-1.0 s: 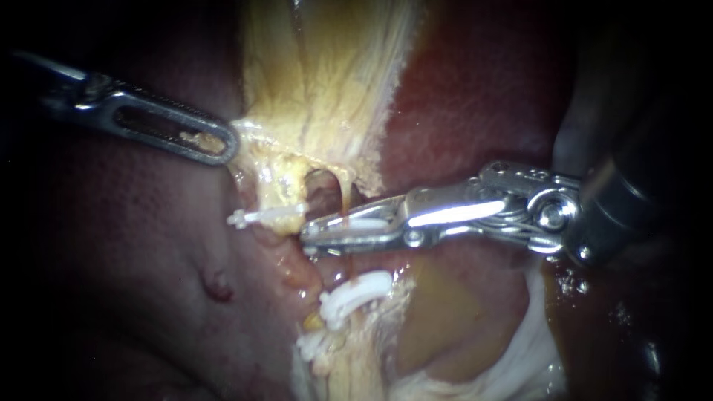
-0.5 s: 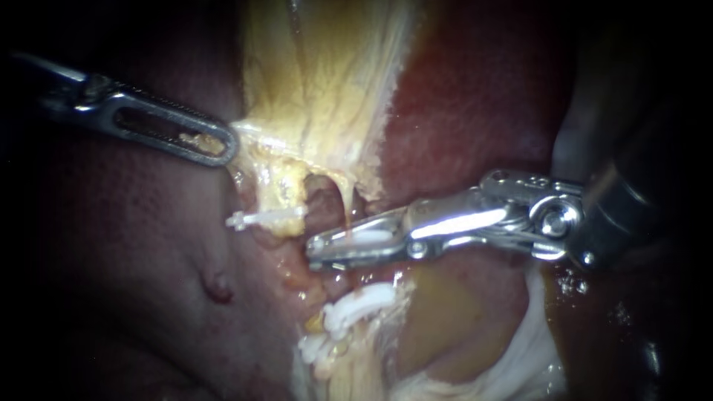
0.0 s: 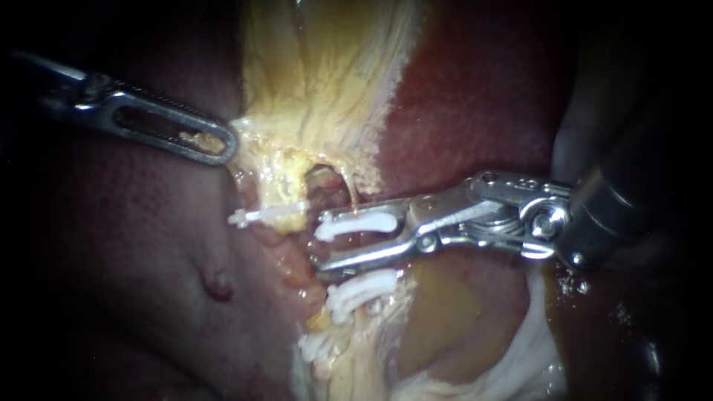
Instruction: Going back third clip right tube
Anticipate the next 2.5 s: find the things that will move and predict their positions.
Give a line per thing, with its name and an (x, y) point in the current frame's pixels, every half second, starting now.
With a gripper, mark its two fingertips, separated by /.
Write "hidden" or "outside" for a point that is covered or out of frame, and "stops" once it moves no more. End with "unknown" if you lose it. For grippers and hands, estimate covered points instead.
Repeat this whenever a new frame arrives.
white surgical clip: (355, 225) (355, 214) (348, 217) (350, 218) (366, 218) (378, 218)
yellowish gallbladder with tubes: (321, 94) (322, 94) (321, 94) (324, 95) (335, 97) (344, 98)
left gripper: (236, 146)/(233, 153) (237, 146)/(234, 153) (236, 147)/(233, 153) (249, 153)/(246, 160) (285, 168)/(281, 175) (314, 180)/(310, 187)
right gripper: (321, 216)/(316, 273) (331, 194)/(321, 254) (386, 188)/(382, 254) (423, 184)/(423, 255) (432, 185)/(433, 258) (440, 186)/(441, 260)

